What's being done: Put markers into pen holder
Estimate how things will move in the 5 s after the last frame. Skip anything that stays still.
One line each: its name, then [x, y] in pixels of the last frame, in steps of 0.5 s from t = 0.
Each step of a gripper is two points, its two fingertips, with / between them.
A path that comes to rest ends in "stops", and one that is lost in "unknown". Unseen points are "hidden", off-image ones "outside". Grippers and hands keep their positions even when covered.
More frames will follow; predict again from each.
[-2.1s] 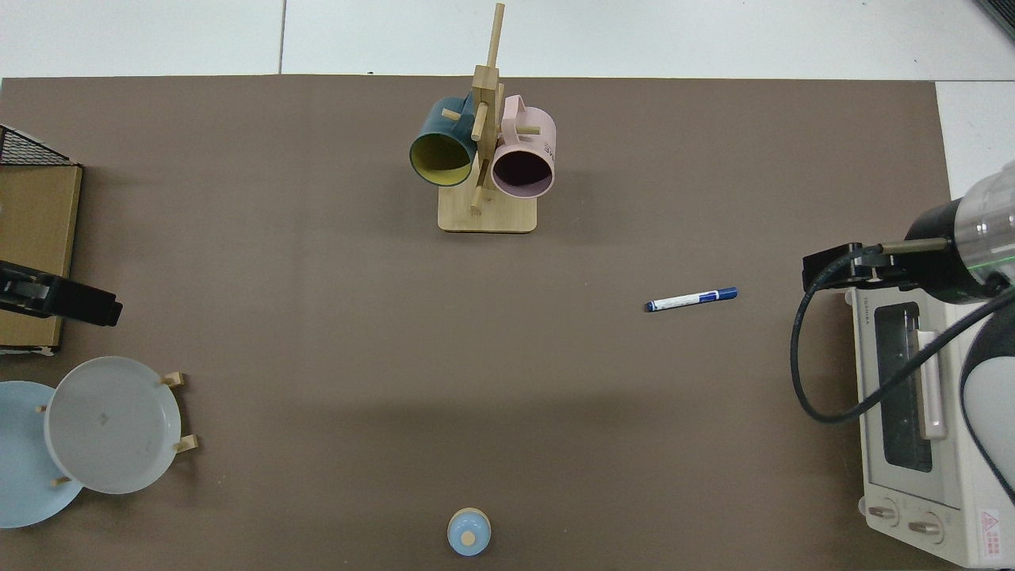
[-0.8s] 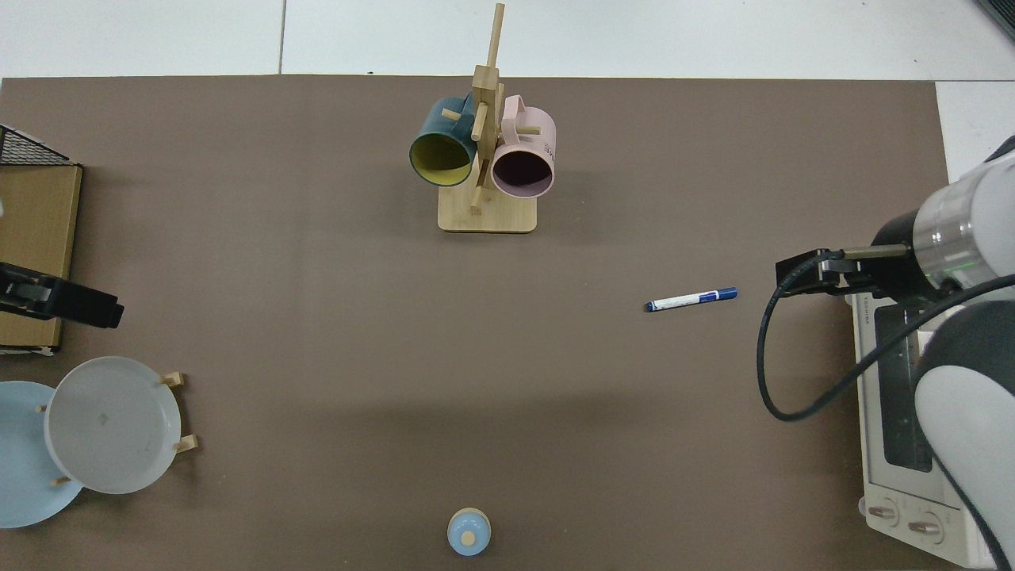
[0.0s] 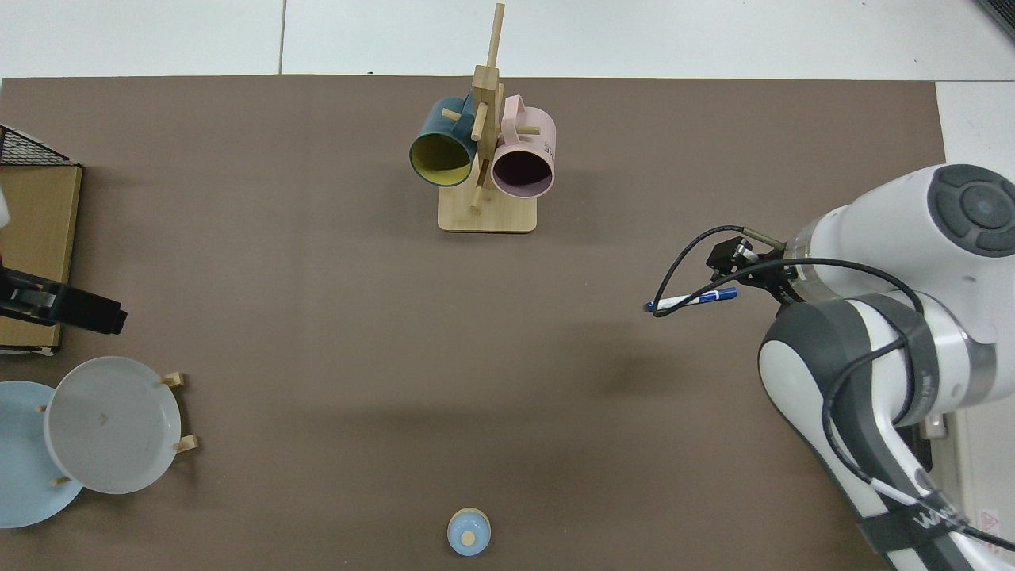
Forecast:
blue and white marker: [692, 300] [692, 300] [692, 300] [692, 300] [691, 300] [690, 297] [699, 304] [720, 321] [694, 352] [568, 399] [473, 416]
robot's left gripper: [117, 323]/[27, 304] [119, 332]/[29, 313] [121, 334]/[31, 314] [119, 330]/[26, 319] [117, 330]/[23, 320] [120, 330]/[26, 320] [118, 332]/[24, 322] [118, 334]/[25, 323] [123, 337]/[37, 319] [118, 338]/[34, 314] [120, 354]/[58, 300]
robot's right gripper: [776, 312]/[717, 276] [746, 318]/[715, 263] [721, 326]/[704, 273] [713, 325]/[698, 274] [710, 317]/[699, 279] [704, 298]/[702, 289] [706, 303]/[703, 293] [741, 322]/[737, 310] [732, 354]/[728, 339] [586, 411]/[584, 395] [508, 419]/[507, 402]

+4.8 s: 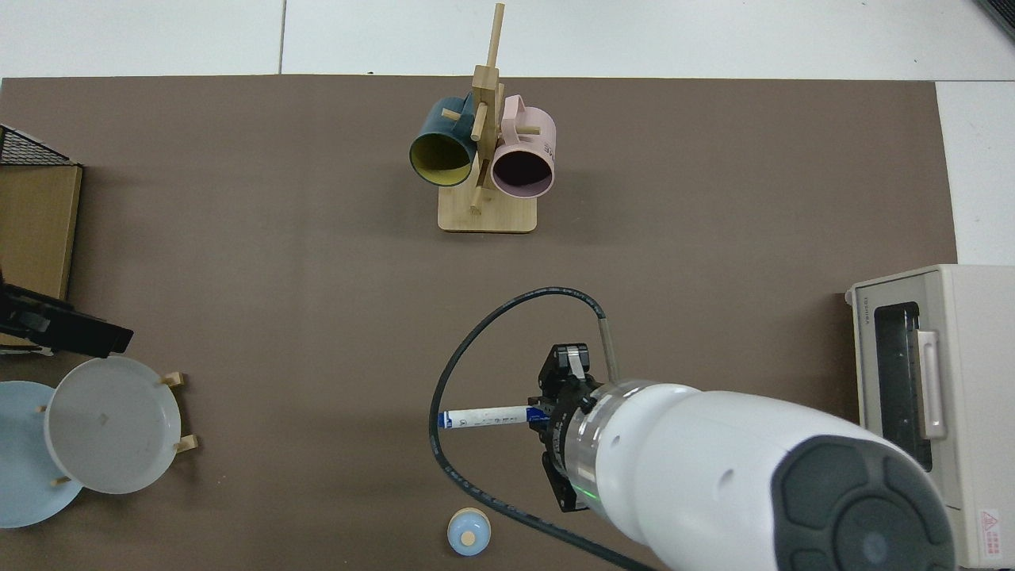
blue and white marker: [504, 416] [434, 417] [381, 401] [381, 378] [377, 372] [375, 366] [378, 356] [381, 345] [380, 341] [376, 326] [332, 316]
robot's left gripper: [123, 341]/[42, 312] [120, 373]/[94, 294] [188, 389]/[187, 303] [276, 393]/[272, 314] [361, 391]/[351, 321] [380, 382]/[371, 326] [382, 371]/[377, 337] [382, 356]/[379, 339] [381, 354]/[378, 337] [356, 342]/[353, 326] [309, 331]/[303, 317]
robot's right gripper: [540, 423]/[539, 405] [465, 423]/[464, 407] [414, 408]/[413, 392] [413, 384]/[412, 369] [413, 378]/[413, 363] [415, 374]/[415, 358] [418, 363]/[418, 347] [418, 355]/[418, 340] [423, 350]/[423, 330] [476, 339]/[471, 272] [608, 319]/[553, 269]

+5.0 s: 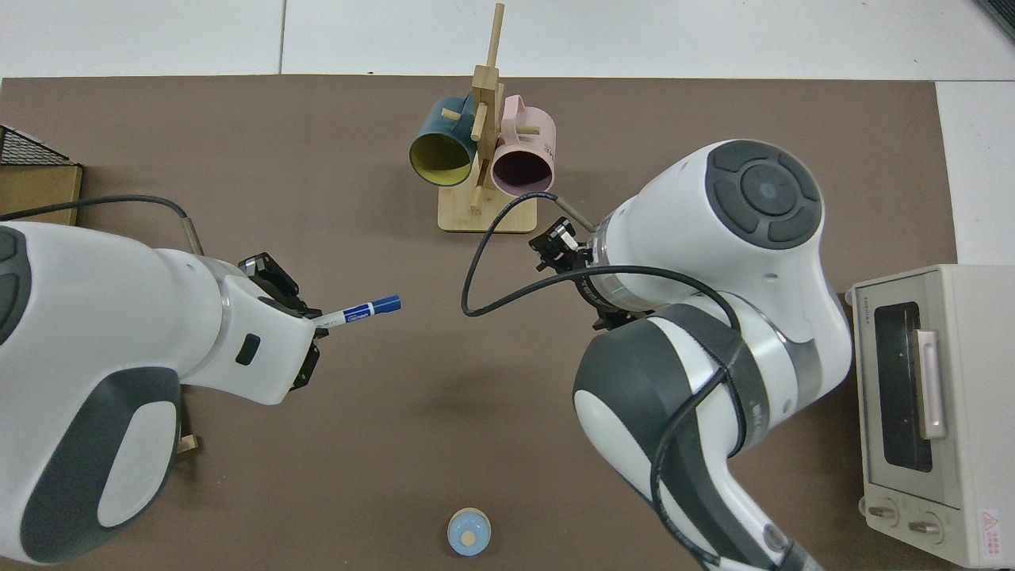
blue and white marker: [343, 317] [200, 297] [91, 272] [2, 255] hidden hidden hidden hidden hidden hidden hidden
robot's left gripper: [318, 333]/[312, 318] [171, 322]/[163, 307] [44, 302]/[33, 286] outside outside outside outside outside outside outside outside
robot's right gripper: [599, 321]/[547, 268] [678, 312]/[605, 290] [740, 313]/[658, 308] [817, 294]/[735, 294] [820, 280]/[738, 280] [820, 275]/[737, 275] [823, 276]/[740, 273] [825, 281]/[743, 276] stops

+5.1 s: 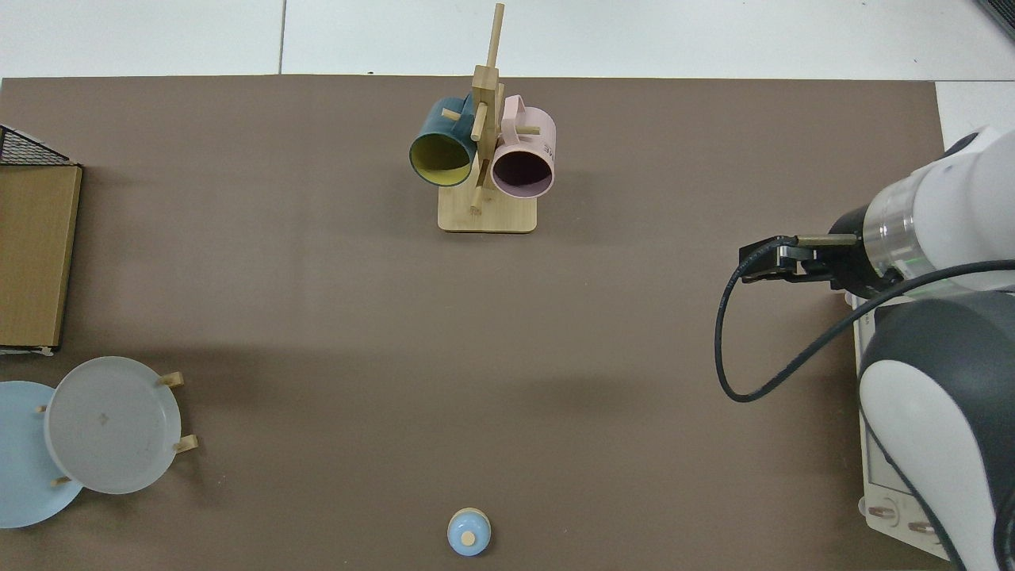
robot's left gripper: outside outside outside outside outside outside outside outside outside [90, 349]/[10, 307] [84, 334]/outside

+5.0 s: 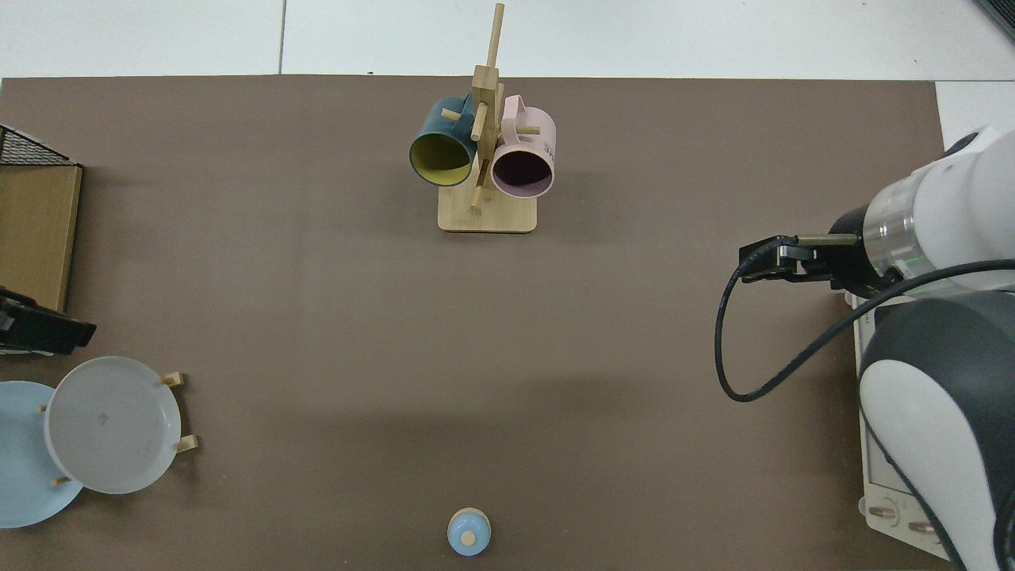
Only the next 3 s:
robot's right gripper: [830, 281]/[748, 275] [830, 281]/[748, 275] [830, 281]/[748, 275] [830, 281]/[748, 275] [826, 281]/[744, 276] [823, 295]/[740, 297] [852, 299]/[766, 314]

